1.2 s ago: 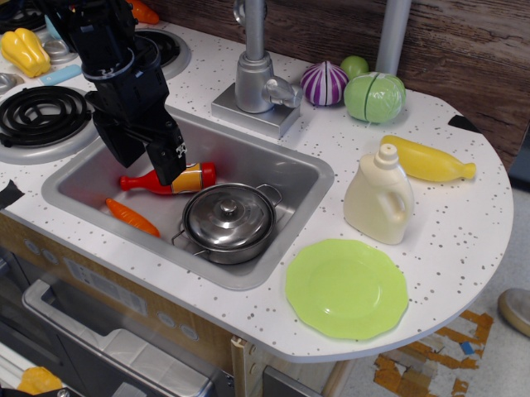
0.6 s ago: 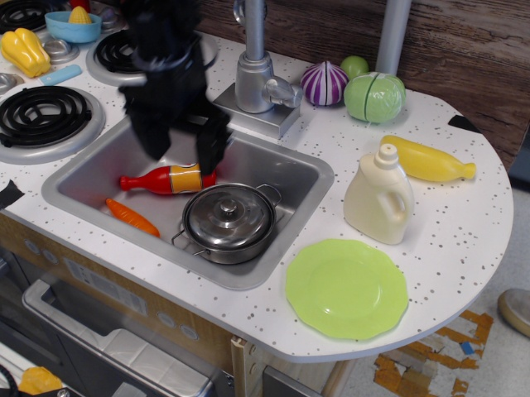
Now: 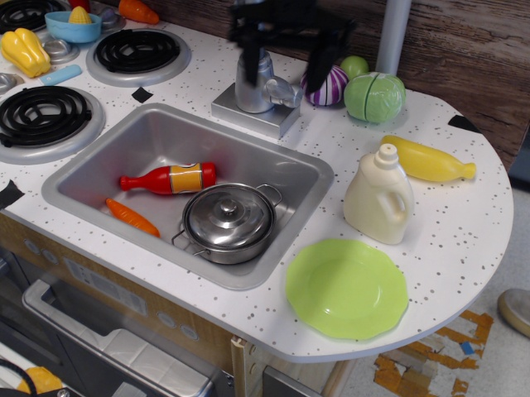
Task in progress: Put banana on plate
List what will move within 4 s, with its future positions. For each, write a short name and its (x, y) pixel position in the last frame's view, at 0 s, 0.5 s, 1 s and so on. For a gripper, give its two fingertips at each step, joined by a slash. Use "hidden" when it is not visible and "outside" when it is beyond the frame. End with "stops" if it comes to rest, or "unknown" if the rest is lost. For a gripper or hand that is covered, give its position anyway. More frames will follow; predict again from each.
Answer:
yellow toy banana: (427, 161) (427, 161) (427, 161) (427, 165) (426, 170) (428, 106) (417, 84) (402, 122) (377, 191)
black robot gripper: (251, 84)/(312, 90) (347, 101)/(397, 100) (396, 114)/(440, 105) (409, 142)/(448, 131) (410, 187)/(445, 170) (407, 125)/(445, 108) (393, 106)/(435, 86) (379, 156)/(421, 130) (358, 229)/(398, 198)

